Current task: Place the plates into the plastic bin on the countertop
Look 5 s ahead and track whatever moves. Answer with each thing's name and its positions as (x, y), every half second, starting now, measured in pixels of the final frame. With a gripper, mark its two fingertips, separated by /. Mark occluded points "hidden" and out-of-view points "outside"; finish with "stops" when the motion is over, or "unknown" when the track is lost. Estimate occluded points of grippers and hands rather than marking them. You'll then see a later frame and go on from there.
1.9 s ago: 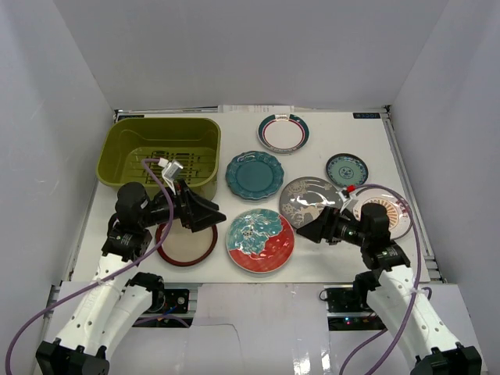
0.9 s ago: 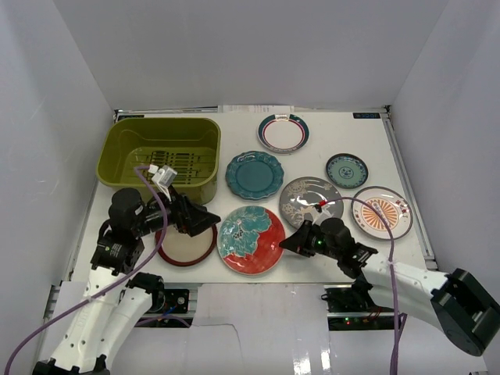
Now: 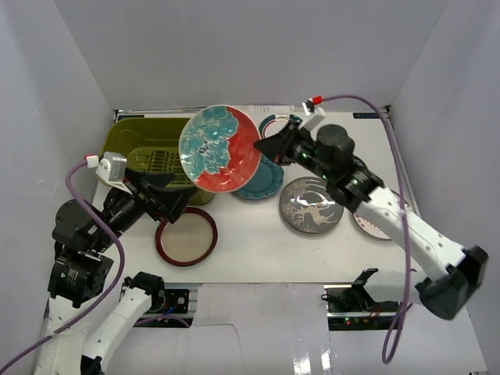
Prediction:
red and teal floral plate: (220, 148) (175, 141) (164, 161) (156, 166) stops
grey reindeer plate: (311, 205) (311, 205) (311, 205) (311, 205) (311, 205) (311, 205) (311, 205) (315, 203) (305, 212) (204, 130) (163, 147)
robot's left gripper: (175, 172)/(196, 184) (174, 173)/(195, 184) (182, 175)/(203, 183) (181, 176)/(203, 181) (214, 204)/(227, 202) (260, 230)/(275, 226) (283, 215)/(294, 210) (291, 209)/(291, 209) (275, 214)/(275, 214) (180, 135)/(180, 135) (139, 164)/(139, 164)
robot's right gripper: (255, 143)/(255, 143) (194, 122)/(195, 122) (184, 152)/(185, 153) (170, 144)/(189, 144) (263, 134)/(268, 134) (312, 175)/(318, 175) (313, 189)/(318, 188) (313, 192)/(318, 192) (320, 185)/(327, 184) (319, 188)/(326, 186) (304, 201)/(311, 199)

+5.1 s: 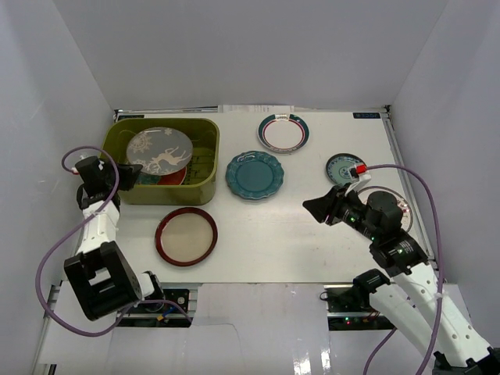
grey reindeer plate: (159, 151) (165, 156) (168, 160) (161, 165) (160, 165) (160, 165) (160, 165) hidden (160, 165) stops
cream plate with dark red rim: (186, 237) (186, 237) (186, 237) (186, 237) (186, 237) (192, 242) (210, 229) (185, 163) (165, 142) (164, 149) (164, 159)
robot's left gripper: (140, 166)/(140, 166) (144, 163)/(144, 162) (141, 167)/(153, 149) (132, 158)/(149, 142) (161, 163)/(179, 156) (192, 188)/(207, 196) (198, 181)/(211, 194) (194, 176)/(207, 192) (196, 173)/(210, 187) (200, 172)/(214, 182) (198, 172)/(213, 181)
robot's right gripper: (303, 202)/(310, 201) (291, 209)/(297, 208) (276, 220)/(282, 218) (246, 244)/(259, 241) (212, 234)/(223, 233) (213, 232)/(213, 232) (243, 228)/(243, 228) (214, 147)/(215, 147) (183, 124)/(184, 124) (188, 142)/(189, 142) (180, 151)/(192, 148)

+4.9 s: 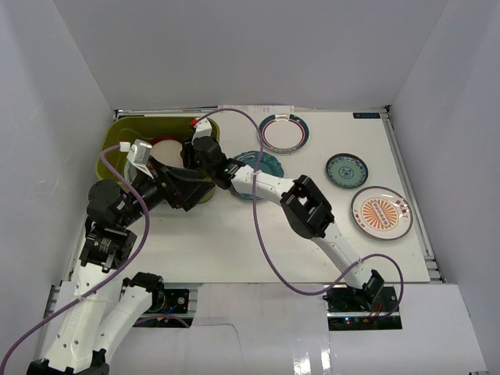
teal scalloped plate: (255, 175) (255, 175) (255, 175) (255, 175) (255, 175) (255, 171) (258, 181) (268, 177) (197, 121) (168, 134) (165, 152)
robot's left gripper: (199, 171)/(214, 181) (192, 175)/(208, 177) (230, 199)/(244, 196) (245, 224)/(260, 211) (252, 205)/(260, 191) (255, 192)/(256, 187) (251, 197)/(251, 196) (252, 200)/(252, 199) (198, 138)/(199, 137) (144, 155)/(145, 154) (152, 164)/(152, 164)
robot's right gripper: (181, 152)/(191, 149) (179, 136)/(197, 131) (288, 155)/(299, 155) (305, 186)/(315, 186) (305, 201)/(315, 199) (304, 206)/(313, 203) (303, 207)/(312, 205) (307, 205)/(323, 202) (315, 195)/(331, 193) (307, 198)/(322, 196) (298, 205)/(312, 203)

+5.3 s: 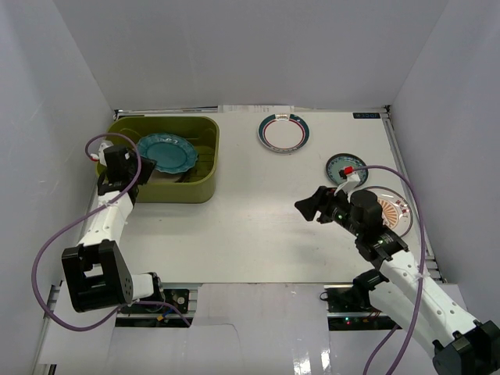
teal scalloped plate: (166, 153) (166, 157) (160, 165) stops
white plate with orange sunburst: (381, 213) (381, 213) (381, 213) (381, 213) (381, 213) (381, 213) (376, 217) (344, 216) (269, 174) (190, 122) (172, 146)
robot's left gripper: (153, 166)/(155, 161) (145, 168)/(158, 149) (135, 176)/(153, 160) (160, 150)/(182, 140) (287, 197)/(308, 200) (340, 221)/(358, 220) (356, 215)/(358, 215) (313, 234)/(313, 234) (223, 173)/(223, 173) (160, 138)/(160, 138) (147, 158)/(147, 158)
robot's right gripper: (296, 203)/(310, 202) (295, 203)/(309, 202) (300, 201)/(311, 200) (307, 198)/(316, 197) (357, 158)/(358, 158) (360, 170)/(364, 170) (349, 182)/(352, 181) (333, 180)/(339, 179) (320, 147)/(328, 148) (309, 134)/(322, 141) (300, 136)/(313, 146)

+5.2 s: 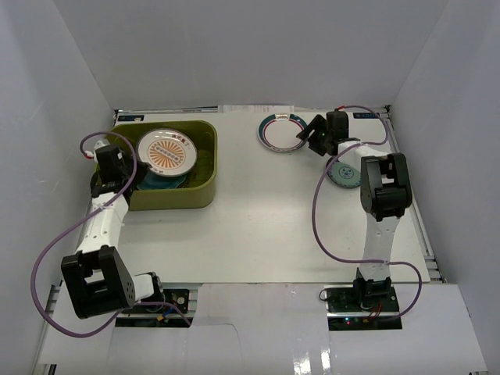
white plate with orange sunburst: (166, 153) (162, 165) (160, 169) (158, 170) (158, 170) (158, 170) (158, 170) (158, 170) (158, 170) hidden hidden
white plate with green and red rim: (284, 133) (281, 132) (262, 118) (221, 110) (165, 156) (159, 166) stops
small blue patterned plate: (347, 171) (347, 171) (347, 171) (347, 171) (347, 171) (347, 171) (347, 171) (347, 171) (345, 169) (292, 126) (210, 121)
robot's left gripper: (148, 165)/(148, 165) (136, 180)/(150, 162) (139, 165)/(154, 148) (164, 131)/(179, 124) (171, 119)/(187, 117) (177, 120)/(191, 116) (272, 158)/(291, 156) (303, 194)/(324, 201) (260, 208)/(277, 224) (210, 184)/(232, 195) (174, 165)/(198, 173)
robot's right gripper: (298, 136)/(309, 146) (297, 139)/(300, 144) (309, 137)/(309, 137) (241, 113)/(242, 113) (188, 146)/(188, 146) (187, 144)/(200, 143) (351, 123)/(351, 123) (371, 174)/(379, 187) (356, 180)/(360, 186) (331, 150)/(331, 150) (208, 110)/(208, 110)

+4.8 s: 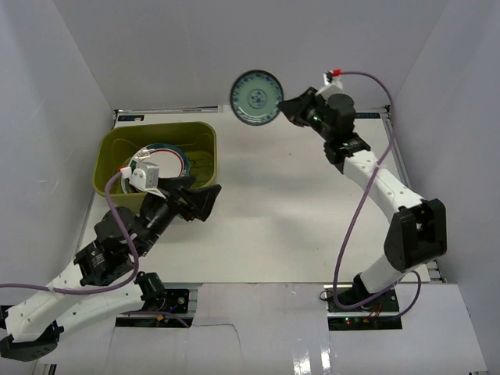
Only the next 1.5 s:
small blue patterned plate: (257, 98) (160, 146) (155, 163) (155, 165)
robot's left gripper: (196, 176)/(220, 184) (162, 165)/(186, 171) (170, 163)/(196, 169) (180, 154)/(208, 159)
robot's right gripper: (279, 105)/(279, 105) (182, 139)/(182, 139) (171, 150)/(185, 149) (220, 147)/(242, 138)

